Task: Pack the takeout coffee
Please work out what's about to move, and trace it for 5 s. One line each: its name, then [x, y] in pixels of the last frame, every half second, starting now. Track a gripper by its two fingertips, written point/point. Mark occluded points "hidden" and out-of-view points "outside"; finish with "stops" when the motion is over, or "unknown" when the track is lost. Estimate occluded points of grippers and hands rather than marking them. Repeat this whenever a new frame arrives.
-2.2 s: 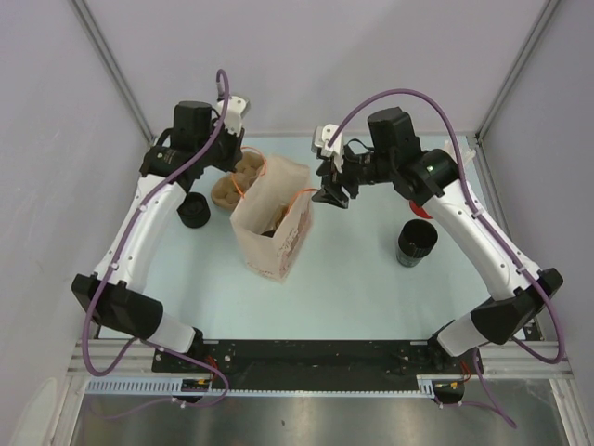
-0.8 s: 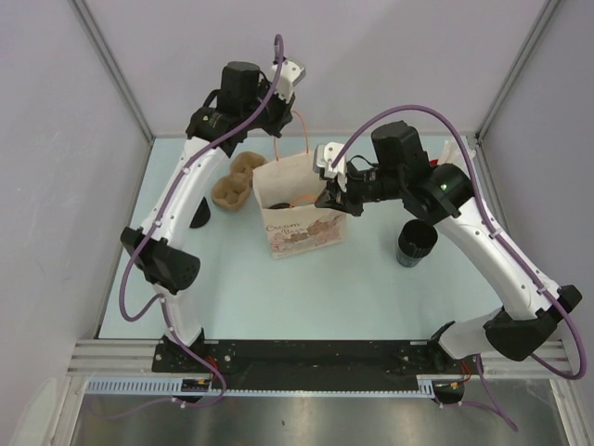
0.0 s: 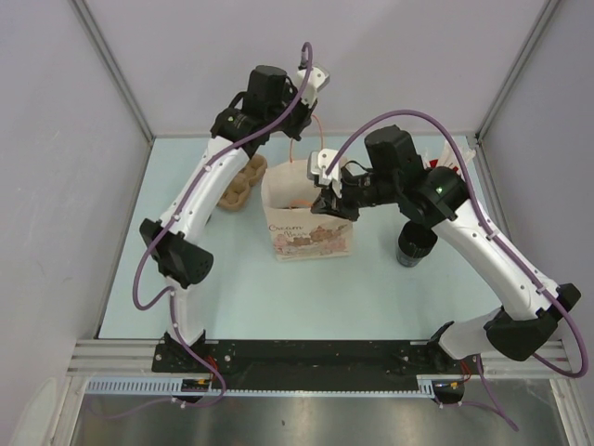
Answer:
white wrapped straw: [446, 177] [446, 177] [446, 177] [446, 177] [446, 177] [446, 177] [447, 176] [447, 176] [454, 166] [458, 138] [407, 130]
robot's left gripper: [311, 121]/[311, 121] [292, 105]/[316, 125] [215, 107]/[251, 127] [199, 164]/[230, 181] [200, 184]/[230, 202] stops
robot's right gripper: [311, 210]/[311, 208] [324, 205]/[329, 178] [391, 155]/[420, 127] [460, 144]/[486, 143] [467, 158]/[482, 161] [466, 163]/[474, 165] [466, 162]/[468, 162] [466, 162]/[466, 162] [478, 149]/[478, 149] [490, 119]/[490, 119] [435, 97]/[435, 97]

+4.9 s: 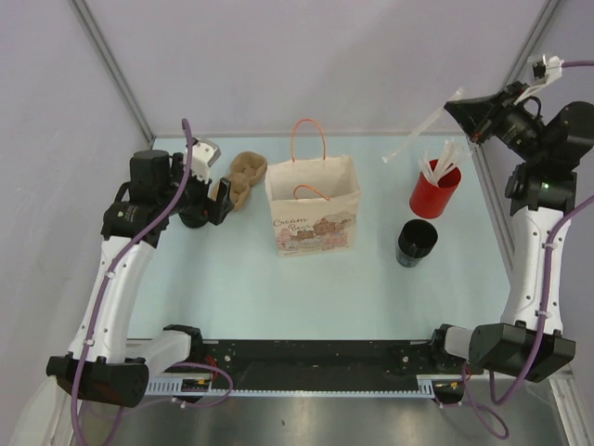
white wrapped straw: [423, 125] [368, 141] [336, 167] [331, 188] [329, 201] [324, 202] [311, 208] stops
robot's left gripper: [204, 187]/[233, 204] [204, 187]/[233, 204] [204, 188]/[233, 205] [204, 189]/[233, 206] [204, 189]/[233, 206] [204, 189]/[233, 206] [204, 189]/[233, 206] [203, 189]/[232, 206] [174, 173]/[211, 191] [124, 139]/[175, 156] [35, 112]/[110, 124]
robot's right gripper: [448, 102]/[448, 102] [387, 101]/[387, 101] [345, 141]/[345, 141] [336, 169]/[336, 169] [336, 179]/[336, 179] [338, 174]/[341, 172] [353, 165]/[358, 161] [346, 177]/[370, 160] [387, 157]/[423, 137] [467, 114]/[528, 99] [497, 82]/[563, 78]

